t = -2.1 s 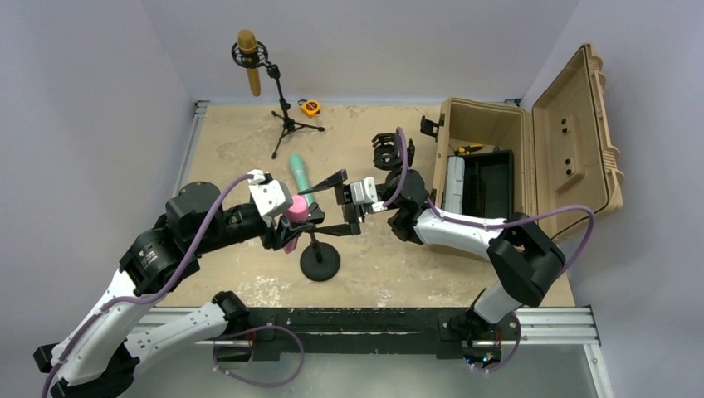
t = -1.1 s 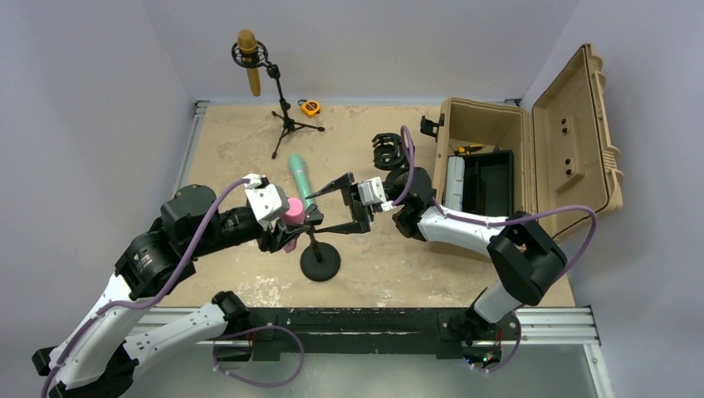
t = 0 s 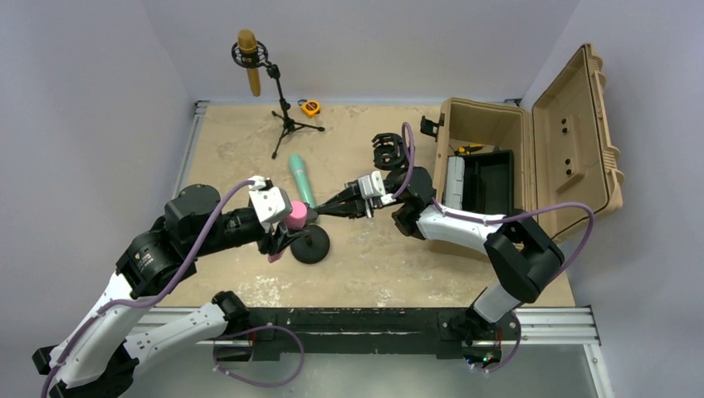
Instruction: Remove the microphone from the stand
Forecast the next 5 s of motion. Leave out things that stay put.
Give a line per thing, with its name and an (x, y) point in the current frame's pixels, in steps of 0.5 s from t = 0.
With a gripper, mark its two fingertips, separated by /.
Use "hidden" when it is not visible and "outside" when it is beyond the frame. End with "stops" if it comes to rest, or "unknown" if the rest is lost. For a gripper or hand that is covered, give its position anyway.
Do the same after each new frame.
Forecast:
pink microphone: (287, 229) (286, 229) (287, 227) (286, 224) (284, 208) (293, 174) (289, 185) (284, 200) (289, 202) stops
black round-base stand with clip: (310, 237) (310, 239) (310, 238) (307, 234) (312, 235) (330, 236) (343, 230) (353, 223) (351, 219) stops
robot's left gripper: (302, 209)/(310, 227) (301, 209)/(309, 227) (301, 208)/(309, 227) (299, 206)/(307, 225) (299, 192)/(307, 213) (305, 148)/(320, 163) (246, 144)/(264, 141) (267, 184)/(280, 178) (270, 186)/(292, 174) (268, 166)/(295, 148) (291, 147)/(313, 135)
robot's right gripper: (310, 213)/(310, 212) (312, 223)/(306, 180) (297, 227)/(288, 195) (297, 223)/(291, 207) (299, 219)/(295, 202) (322, 201)/(325, 186) (346, 177)/(355, 164) (350, 178)/(358, 164) (337, 185)/(345, 170) (330, 175)/(338, 159) (336, 176)/(346, 164)

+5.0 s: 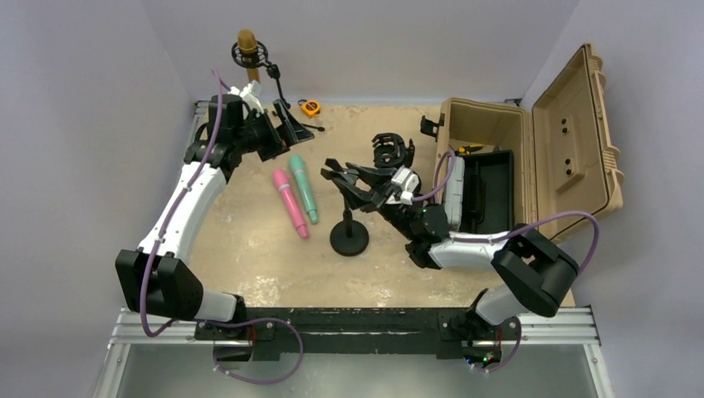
robot's left gripper: (290, 147)/(312, 135) (310, 145)/(330, 138) (322, 154)/(342, 155) (331, 178)/(349, 173) (345, 180)/(352, 178) (345, 199)/(353, 198) (312, 196)/(340, 194) (236, 127)/(270, 115) (224, 59)/(258, 47) (225, 49)/(257, 43) (238, 45)/(255, 45)
robot's right gripper: (335, 176)/(344, 164) (361, 183)/(384, 157) (395, 188)/(416, 159) (412, 197)/(433, 166) (416, 204)/(436, 173) (413, 207)/(432, 177) (410, 208)/(429, 178) (415, 209)/(434, 179) (413, 209)/(432, 179) (402, 206)/(422, 178) (398, 204)/(418, 177)

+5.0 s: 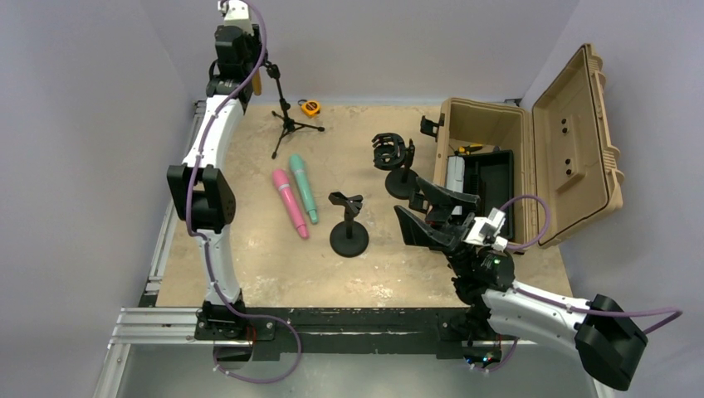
gold microphone: (251, 62) hidden hidden hidden (247, 194) (265, 221) (283, 223) (288, 221) stops
robot's left gripper: (240, 44)/(255, 44) (241, 26)/(258, 27) outside (187, 19)/(211, 15) (232, 176)/(249, 172) (250, 205)/(263, 197) (263, 207)/(273, 198) (267, 210)/(281, 194) (265, 211)/(284, 187) (259, 208)/(280, 185) (256, 192)/(278, 171)
robot's right gripper: (397, 204)/(418, 177) (396, 203)/(416, 177) (396, 203)/(416, 177) (397, 202)/(417, 176) (396, 202)/(416, 176) (391, 202)/(410, 176) (393, 202)/(413, 176) (386, 201)/(406, 176) (381, 199)/(401, 174) stops

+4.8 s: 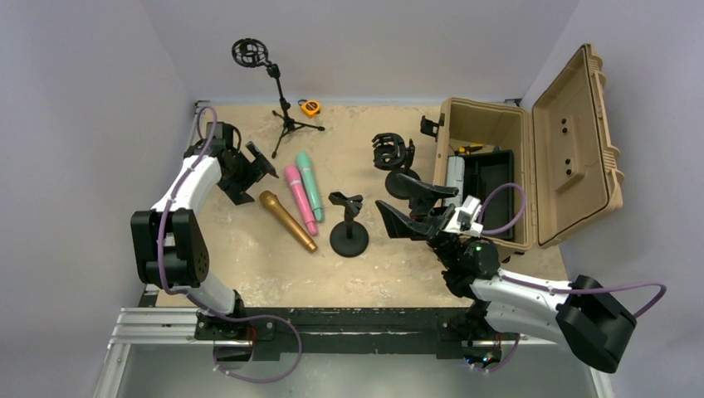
black tripod stand with shock mount: (279, 97) (279, 97) (279, 97) (279, 97) (274, 94) (246, 92) (207, 114) (205, 169) (216, 196) (251, 203) (275, 212)
robot's left gripper: (254, 199)/(276, 177) (266, 171)/(284, 150) (268, 103)/(273, 81) (263, 76)/(266, 56) (265, 59)/(267, 54) (244, 58)/(246, 56) (213, 68)/(215, 66) (213, 129)/(215, 127) (229, 162)/(232, 159) (264, 171)/(266, 169) (280, 178)/(281, 176)
robot's right gripper: (378, 198)/(398, 174) (385, 198)/(404, 173) (395, 199)/(415, 173) (393, 199)/(413, 173) (398, 198)/(418, 172) (401, 199)/(420, 172) (400, 199)/(419, 173) (396, 199)/(416, 174) (387, 199)/(407, 174) (381, 198)/(401, 175) (377, 198)/(397, 175)

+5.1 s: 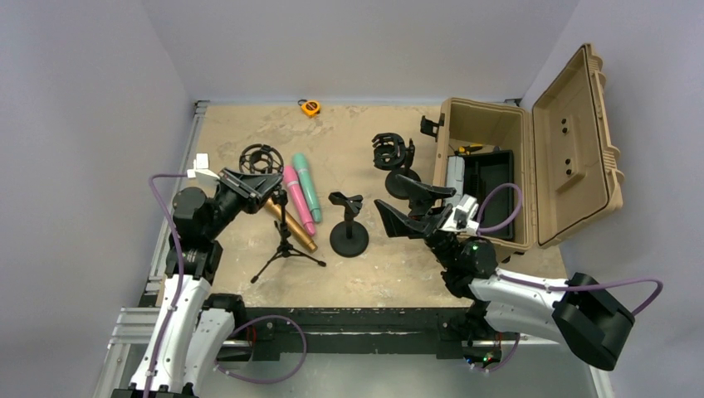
mint green microphone: (307, 187) (307, 187) (307, 187) (307, 187) (307, 187) (307, 187) (307, 187) (309, 187) (313, 186) (319, 185) (324, 184)
robot's left gripper: (280, 178)/(281, 176) (271, 207)/(284, 193) (252, 209)/(274, 199) (260, 213)/(280, 205) (257, 213)/(281, 209) (255, 214)/(280, 212) (252, 216)/(278, 213) (260, 213)/(281, 209) (258, 213)/(284, 209) stops
robot's right gripper: (377, 198)/(397, 175) (364, 189)/(381, 164) (299, 222)/(309, 200) (262, 258)/(276, 241) (255, 259)/(273, 251) (265, 253)/(284, 248) (271, 241)/(283, 238) (280, 233)/(285, 231) (285, 236)/(294, 230) (273, 254)/(296, 238) (280, 245)/(300, 238)

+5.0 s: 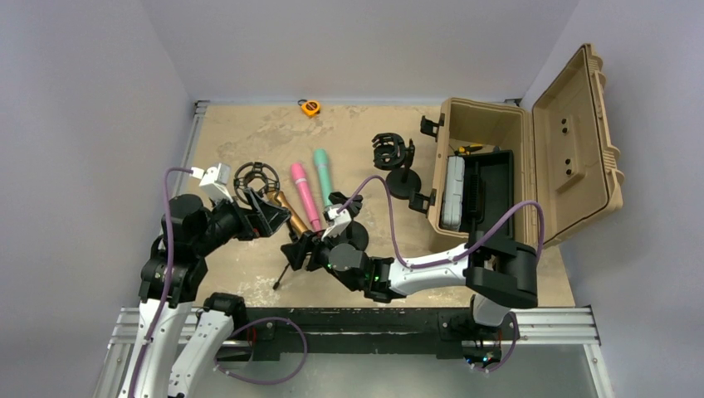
mint green microphone: (324, 184) (329, 183) (332, 183) (337, 182) (342, 181) (347, 181) stops
black tripod stand with shock mount: (285, 224) (284, 223) (278, 219) (276, 218) (283, 222) (283, 222) (283, 222) (282, 222) (280, 222) (277, 223) (270, 213)
robot's left gripper: (265, 213)/(289, 211) (268, 214)/(291, 211) (271, 210)/(286, 209) (271, 209)/(285, 208) (271, 210)/(286, 209) (271, 212)/(286, 211) (271, 212)/(286, 210) (271, 212)/(285, 210) (271, 212)/(285, 210) (269, 212)/(284, 210) (261, 211)/(275, 209)
robot's right gripper: (282, 246)/(300, 240) (288, 242)/(296, 240) (285, 239)/(291, 237) (287, 241)/(293, 240) (271, 261)/(291, 248) (278, 248)/(294, 242) (285, 248)/(293, 245) (284, 243)/(289, 241) (282, 244)/(289, 242) (281, 239)/(284, 238) (274, 231)/(278, 230)

